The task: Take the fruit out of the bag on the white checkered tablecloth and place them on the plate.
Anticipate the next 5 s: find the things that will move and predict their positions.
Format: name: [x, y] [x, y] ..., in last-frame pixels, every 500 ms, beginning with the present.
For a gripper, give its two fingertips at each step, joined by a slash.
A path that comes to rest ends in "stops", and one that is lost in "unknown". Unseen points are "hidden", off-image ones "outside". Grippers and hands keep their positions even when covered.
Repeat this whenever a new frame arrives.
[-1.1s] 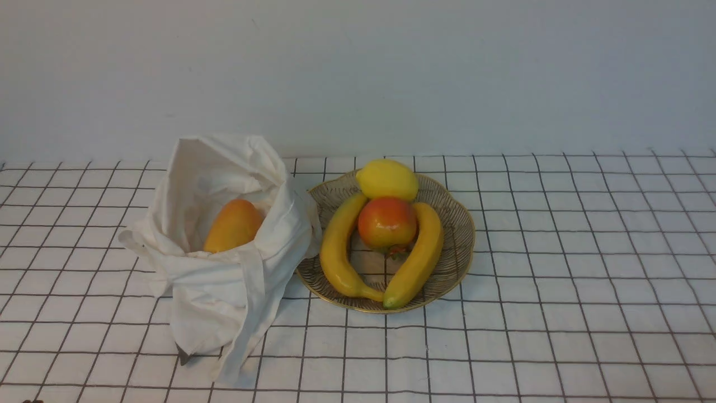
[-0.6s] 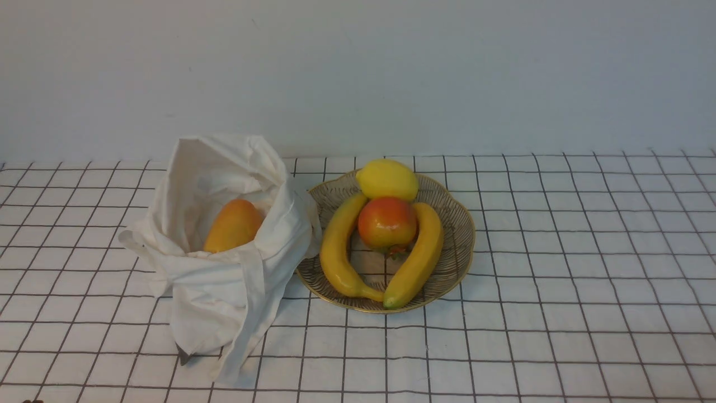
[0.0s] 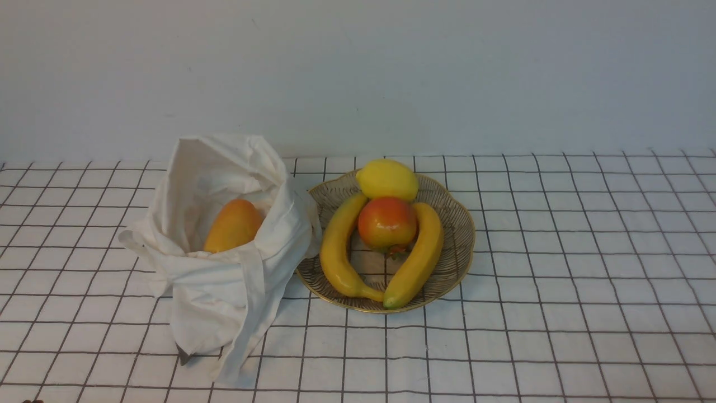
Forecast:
orange-yellow mango: [230, 231] [230, 231] [230, 231] [230, 231] [230, 231] [230, 231] [226, 232] [220, 233] [210, 220] [200, 140] [343, 237]
robot's left gripper: outside outside outside [118, 393]/[118, 393] [132, 365]/[132, 365] [219, 238]/[220, 238] [216, 214]/[245, 218] [220, 227]/[255, 233] [195, 207]/[230, 216] [171, 96]/[210, 103] [347, 177]/[358, 177]

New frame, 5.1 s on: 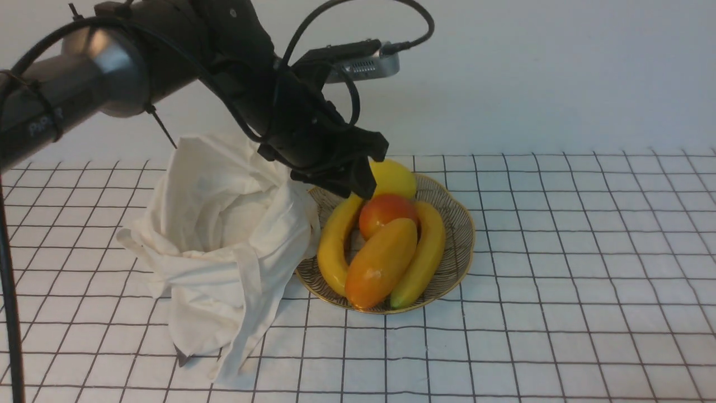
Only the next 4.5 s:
robot's left gripper: [353, 190]/[370, 190] [316, 91]/[346, 97] outside [27, 319]/[27, 319] [45, 325]/[45, 325] [48, 324]/[48, 324] [33, 384]/[33, 384] outside stops

